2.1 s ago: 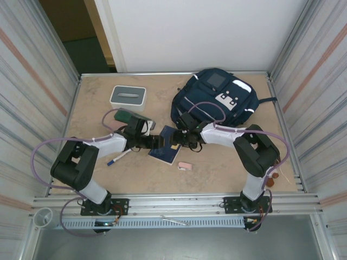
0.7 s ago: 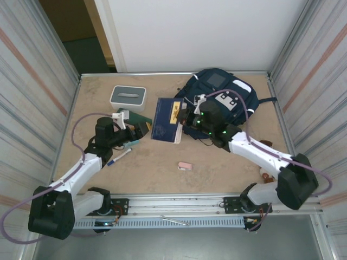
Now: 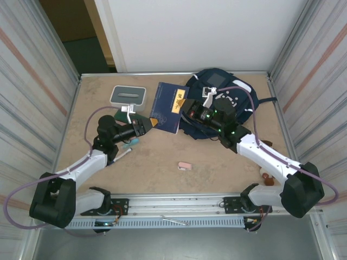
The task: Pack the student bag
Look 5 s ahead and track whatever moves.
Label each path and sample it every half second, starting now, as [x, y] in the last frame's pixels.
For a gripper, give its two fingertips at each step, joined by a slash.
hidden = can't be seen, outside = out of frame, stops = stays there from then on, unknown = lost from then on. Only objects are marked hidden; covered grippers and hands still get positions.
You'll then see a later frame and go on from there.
navy book with yellow label: [169, 108] [162, 114] [154, 121] [156, 122] [175, 117] [195, 111] [205, 107] [209, 105] hidden hidden hidden
navy backpack: [215, 103] [215, 103] [214, 103] [214, 103] [212, 105] [211, 106] [209, 106] [208, 106] [207, 107] [204, 111] [203, 112]
robot's left gripper: [157, 122]/[157, 122] [151, 126]/[152, 126] [144, 131]/[145, 131] [146, 132]/[147, 132] [171, 130]/[172, 129] [188, 116]/[189, 115] [199, 108]/[200, 108] [201, 106]/[205, 104] [169, 116]/[176, 114] [160, 117]/[170, 116] [177, 129]/[186, 128]
robot's right gripper: [180, 102]/[181, 102] [195, 109]/[206, 110] [188, 119]/[195, 115] [191, 117]/[191, 117] [204, 88]/[204, 88] [204, 88]/[204, 88] [201, 87]/[201, 87] [193, 90]/[193, 90] [195, 109]/[199, 109] [224, 114]/[233, 119] [222, 104]/[231, 111]

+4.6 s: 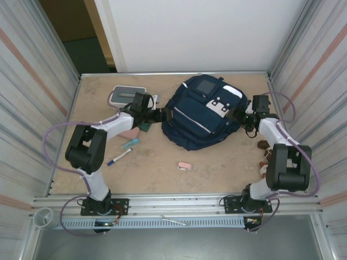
navy backpack: [204, 112] [203, 111] [202, 111] [202, 110] [204, 108] [205, 108] [205, 108] [201, 106] [197, 103] stops
robot's left gripper: [162, 117]/[172, 116] [182, 133]/[191, 133] [207, 136]/[213, 141] [161, 119]/[170, 118] [167, 126]/[178, 124] [173, 126]/[182, 124] [178, 124]/[180, 124] [177, 127]/[178, 127] [184, 130]/[184, 130] stops
robot's right gripper: [229, 116]/[240, 122] [220, 98]/[230, 104] [222, 90]/[233, 96] [203, 127]/[214, 130] [220, 123]/[229, 126] [219, 121]/[229, 125] [206, 126]/[218, 126] [210, 130]/[218, 132] [205, 128]/[217, 127] [198, 140]/[210, 137] [198, 134]/[208, 133]

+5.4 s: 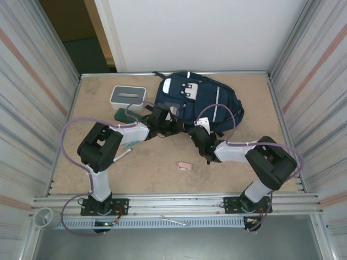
navy backpack: [198, 103] [198, 102] [197, 102] [196, 102] [195, 103] [193, 104] [190, 105] [188, 106] [187, 108] [185, 110] [184, 111]
robot's left gripper: [183, 129]/[184, 129] [182, 126]/[182, 126] [178, 124]/[178, 124] [172, 120]/[180, 124] [196, 124]/[199, 134] [195, 128]/[196, 128] [186, 119]/[187, 128] [202, 128]/[201, 132] [190, 129]/[190, 129] [194, 127]/[194, 137] [196, 132]/[196, 132]
robot's right gripper: [204, 131]/[205, 131] [212, 132]/[212, 132] [216, 135]/[216, 135] [211, 132]/[211, 132] [210, 131]/[210, 131] [218, 133]/[219, 133] [216, 131]/[216, 131] [209, 132]/[209, 132] [216, 133]/[216, 133] [207, 133]/[207, 133] [208, 133]/[208, 133]

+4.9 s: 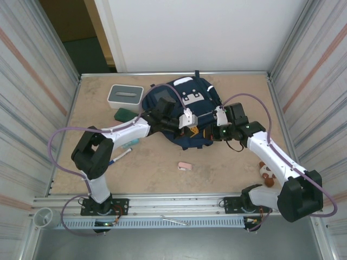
navy backpack: [184, 111] [183, 113] [181, 115] [181, 115] [183, 115] [185, 115] [184, 116] [184, 120] [181, 119] stops
dark green case: [133, 120] [132, 120] [131, 119] [131, 119] [131, 119] [131, 119] [131, 119] [129, 118] [125, 116] [123, 115] [123, 115]
robot's left gripper: [197, 132]/[197, 133] [189, 132]/[189, 132] [195, 130]/[195, 140] [195, 135]/[195, 135] [190, 134]/[190, 135] [182, 125]/[182, 126] [179, 120]/[179, 128] [197, 129]/[198, 142] [191, 131]/[191, 132] [183, 132]/[183, 132] [184, 131]/[184, 131]
robot's right gripper: [205, 134]/[205, 134] [211, 133]/[211, 133] [204, 133]/[204, 133] [206, 135]/[206, 135] [214, 135]/[214, 135] [222, 127]/[222, 127] [218, 126]/[218, 126] [210, 128]/[210, 128] [211, 126]/[211, 126] [215, 121]/[219, 121] [198, 127]/[204, 126]

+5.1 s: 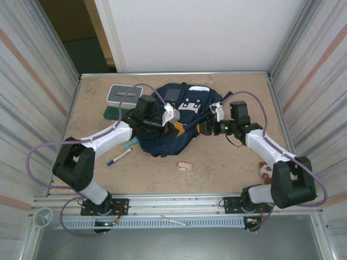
navy backpack: [178, 118] [178, 118] [178, 118] [179, 118] [179, 119] [186, 113] [187, 104] [188, 106] [189, 110] stops
robot's left gripper: [184, 131]/[184, 131] [184, 131]/[184, 131] [184, 131]/[184, 131] [185, 131]/[185, 131] [187, 134]/[187, 134] [192, 126]/[192, 126] [179, 126]/[179, 127] [179, 127]/[180, 129] [169, 122]/[176, 127] [164, 123]/[176, 127] [170, 120]/[182, 123]
robot's right gripper: [197, 127]/[202, 125] [194, 128]/[198, 125] [202, 126]/[203, 126] [210, 122]/[218, 123] [212, 104]/[218, 111] [228, 117]/[228, 118] [216, 131]/[223, 135] [222, 108]/[224, 110] [220, 131]/[221, 132] [216, 124]/[222, 126] [208, 139]/[210, 139]

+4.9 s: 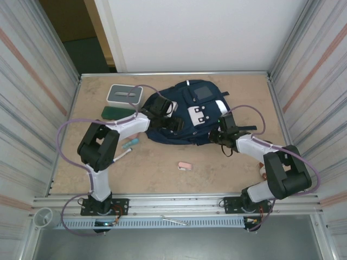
robot's left gripper: [169, 122]/[180, 125] [170, 118]/[182, 122] [189, 131]/[195, 135] [192, 129]/[197, 132] [192, 130]/[196, 134] [193, 131]/[195, 132] [191, 130]/[191, 130] [193, 130]/[193, 131] [184, 133]/[191, 137] [184, 136]/[189, 139] [186, 137]/[188, 138]
robot's right gripper: [211, 135]/[213, 136] [203, 138]/[207, 139] [207, 134]/[212, 136] stops

